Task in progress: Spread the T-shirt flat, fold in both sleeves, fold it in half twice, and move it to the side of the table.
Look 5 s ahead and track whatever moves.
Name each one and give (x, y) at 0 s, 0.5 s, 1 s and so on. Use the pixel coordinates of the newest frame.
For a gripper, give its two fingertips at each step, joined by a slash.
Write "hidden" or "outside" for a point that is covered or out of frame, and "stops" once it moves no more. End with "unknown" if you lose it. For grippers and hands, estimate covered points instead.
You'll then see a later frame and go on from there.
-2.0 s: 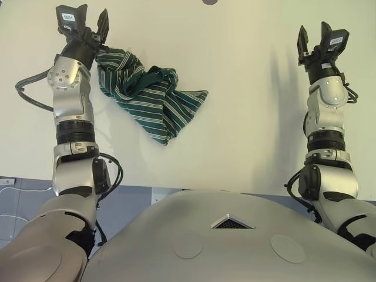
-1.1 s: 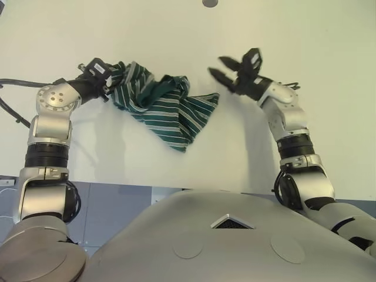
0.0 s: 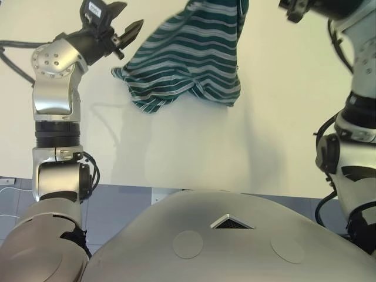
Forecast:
green striped T-shirt: (194, 53) (196, 97) (191, 107) (186, 117) (199, 81) (206, 30) (214, 31) (209, 60) (206, 64) (204, 77) (197, 113)
left gripper: (126, 4)/(143, 20) (170, 77)/(167, 100) (174, 84)/(172, 98) (177, 91)/(177, 96) outside outside outside (160, 0)/(161, 2) outside (156, 73)/(157, 106) (141, 73)/(146, 109)
right gripper: outside (235, 145)/(236, 140) (241, 135)/(242, 130) (248, 125)/(248, 120) (283, 44)/(284, 39) outside outside (273, 9)/(274, 5) outside (247, 108)/(248, 97) (271, 80)/(278, 66)

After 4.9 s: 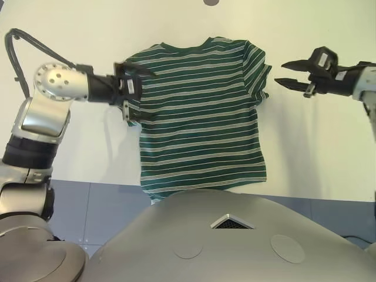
left gripper: (156, 75)/(155, 117) (80, 68)/(110, 75) (104, 89)/(124, 96) (118, 95)/(121, 98) (119, 79)/(123, 83) (120, 73)/(129, 80) (122, 87)/(139, 102) (128, 78)/(148, 107) (140, 148)/(132, 184) (154, 176)/(145, 199) (158, 177)/(155, 186)
right gripper: (274, 80)/(281, 66) (262, 79)/(269, 68) (269, 81)/(278, 71) (270, 72)/(280, 62) (268, 66)/(277, 61) (248, 61)/(253, 57) (210, 55)/(211, 51) (255, 108)/(257, 99) (268, 155)/(267, 147) (266, 162)/(264, 154) (264, 162)/(262, 153)

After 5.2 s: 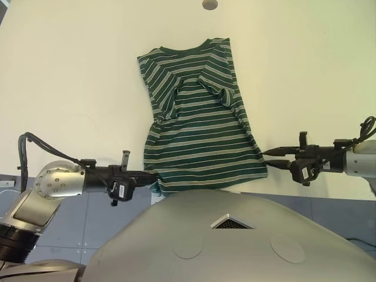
green striped T-shirt: (198, 119) (197, 116) (197, 100) (200, 63) (195, 66) (192, 76) (189, 87) (189, 87) (195, 85) (208, 81) (221, 77)
left gripper: (158, 176)/(157, 179) (156, 164)/(156, 167) (153, 126)/(153, 129) (145, 40)/(145, 43) (124, 35)/(130, 39) (134, 29)/(145, 40) (183, 44)/(190, 64) (188, 59)/(190, 78) (193, 60)/(194, 83) (188, 69)/(189, 91) (184, 78)/(185, 99)
right gripper: (263, 162)/(261, 153) (261, 160)/(260, 155) (261, 124)/(262, 120) (260, 17)/(261, 11) (233, 8)/(238, 5) (202, 42)/(210, 35) (184, 106)/(186, 89) (185, 107)/(187, 90) (194, 104)/(196, 88) (216, 98)/(218, 82) (238, 92)/(240, 76)

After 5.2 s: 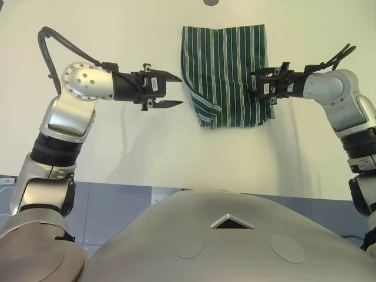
green striped T-shirt: (227, 76) (225, 77) (224, 79) (221, 81) (219, 84) (217, 85) (217, 81) (216, 77) (291, 68) (352, 77) (356, 77)
left gripper: (182, 81)/(183, 102) (176, 84)/(176, 105) (170, 87)/(169, 107) (179, 99)/(178, 114) (188, 112)/(187, 122) (193, 112)/(191, 118) (178, 65)/(179, 69) (163, 19)/(168, 20) (146, 1)/(158, 2) (127, 0)/(143, 1) (124, 0)/(143, 1)
right gripper: (247, 90)/(249, 74) (267, 97)/(269, 81) (287, 105)/(290, 88) (279, 110)/(280, 97) (271, 115)/(269, 106) (259, 115)/(258, 108) (238, 92)/(238, 80) (216, 69)/(218, 53) (288, 57)/(294, 52) (311, 11)/(332, 11) (298, 4)/(319, 3)

